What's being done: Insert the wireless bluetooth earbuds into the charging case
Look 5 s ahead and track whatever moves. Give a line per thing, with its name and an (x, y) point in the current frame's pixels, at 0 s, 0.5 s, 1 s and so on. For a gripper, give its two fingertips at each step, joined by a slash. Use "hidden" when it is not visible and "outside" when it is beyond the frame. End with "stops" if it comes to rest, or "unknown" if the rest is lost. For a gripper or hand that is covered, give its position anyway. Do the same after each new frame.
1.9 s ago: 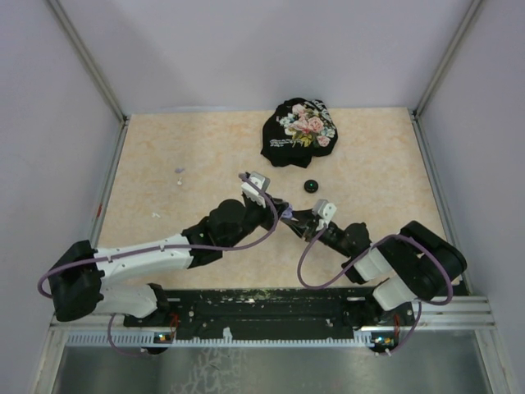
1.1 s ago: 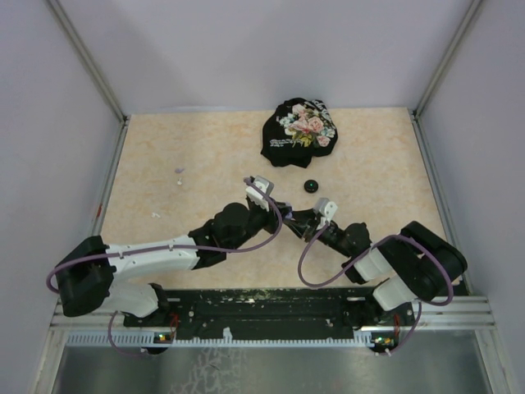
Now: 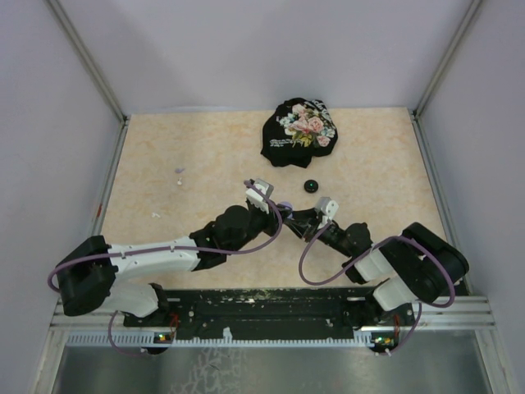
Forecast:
robot's left gripper: (288, 209)/(290, 211) (287, 209)/(292, 213) (278, 207)/(289, 213) (245, 198)/(259, 201) (192, 182)/(206, 180) (172, 167)/(185, 163) (173, 167)/(182, 165) (172, 169)/(179, 168) (172, 169)/(180, 166) (171, 167)/(177, 165) (175, 169)/(178, 167)

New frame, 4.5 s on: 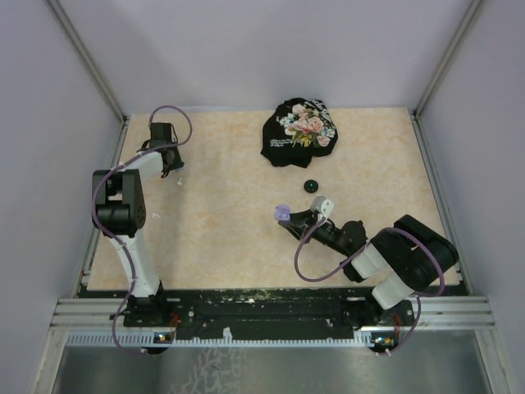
robot's left gripper: (171, 167)/(177, 165) (175, 169)/(178, 168) (189, 177)/(191, 176) (217, 207)/(220, 207) (229, 231)/(232, 232) (225, 232)/(232, 233) (226, 233)/(231, 234) (227, 231)/(230, 232) (238, 210)/(241, 211) (261, 199)/(264, 201) (273, 202)/(275, 204)

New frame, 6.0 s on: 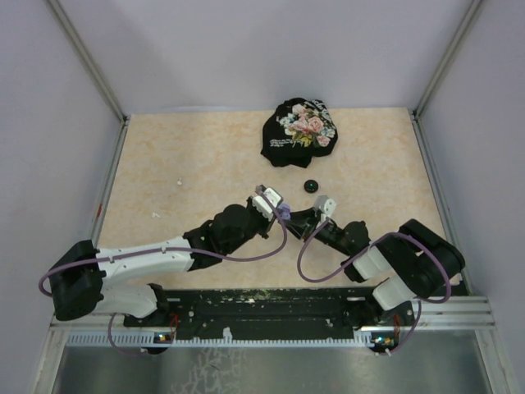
robot's left gripper: (279, 208)/(281, 210) (278, 209)/(280, 211) (278, 203)/(280, 205) (279, 205)/(281, 207) (280, 209)/(282, 211) (279, 212)/(281, 214) (278, 213)/(281, 217) (272, 213)/(281, 221) (264, 206)/(283, 218) (260, 207)/(280, 217) (249, 206)/(269, 213)

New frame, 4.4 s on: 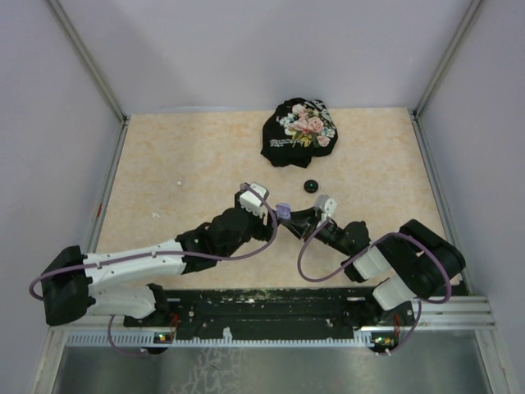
purple charging case: (283, 211) (282, 211) (282, 212) (281, 215) (279, 214) (278, 217) (278, 213) (286, 207) (303, 200) (324, 194) (328, 185)
robot's left gripper: (261, 207)/(281, 218) (250, 206)/(269, 213) (246, 198)/(265, 206) (267, 208)/(282, 220) (279, 212)/(288, 223) (276, 208)/(284, 221) (249, 191)/(265, 205) (202, 176)/(229, 191) (180, 181)/(209, 192) (175, 181)/(205, 190) (175, 181)/(205, 191)
robot's right gripper: (280, 217)/(282, 213) (280, 217)/(282, 213) (280, 218)/(282, 214) (278, 221)/(280, 217) (275, 222)/(277, 217) (275, 223)/(276, 219) (273, 219)/(275, 215) (281, 213)/(283, 211) (300, 204)/(303, 205) (324, 197)/(328, 199) (323, 188)/(326, 189)

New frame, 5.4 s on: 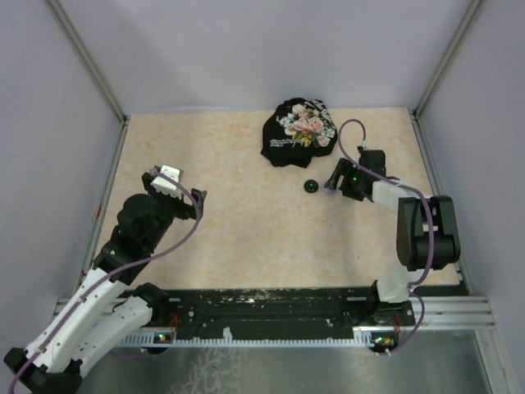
robot's right gripper: (326, 187)/(343, 194) (354, 186)/(378, 197) (404, 219)/(423, 244) (433, 241)/(443, 269) (426, 250)/(434, 269) (421, 250)/(427, 263) (388, 235)/(398, 245) (325, 223)/(337, 226) (280, 237)/(294, 235) (275, 240)/(293, 237) (294, 237)/(312, 236)

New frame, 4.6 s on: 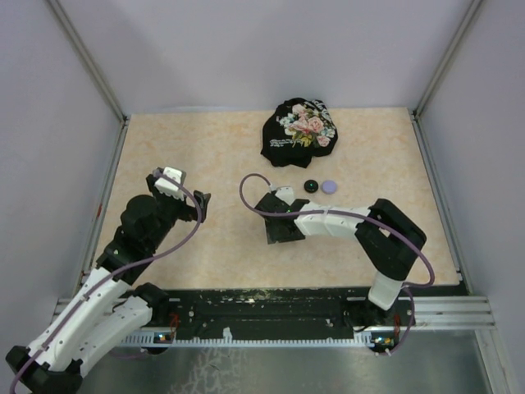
robot's left gripper: (179, 183)/(208, 193) (179, 184)/(208, 193) (179, 184)/(208, 193) (180, 184)/(208, 193) (180, 185)/(209, 194) (182, 185)/(210, 194) (183, 186)/(211, 196) (186, 189)/(214, 199) (204, 193)/(228, 201) (227, 197)/(244, 202) (243, 198)/(253, 200)
robot's right gripper: (275, 240)/(293, 237) (300, 235)/(318, 234) (294, 228)/(313, 227) (283, 234)/(305, 231) (300, 232)/(321, 230) (286, 232)/(308, 231) (284, 227)/(301, 228) (285, 222)/(299, 224) (285, 219)/(299, 218) (272, 211)/(285, 204) (262, 207)/(274, 196)

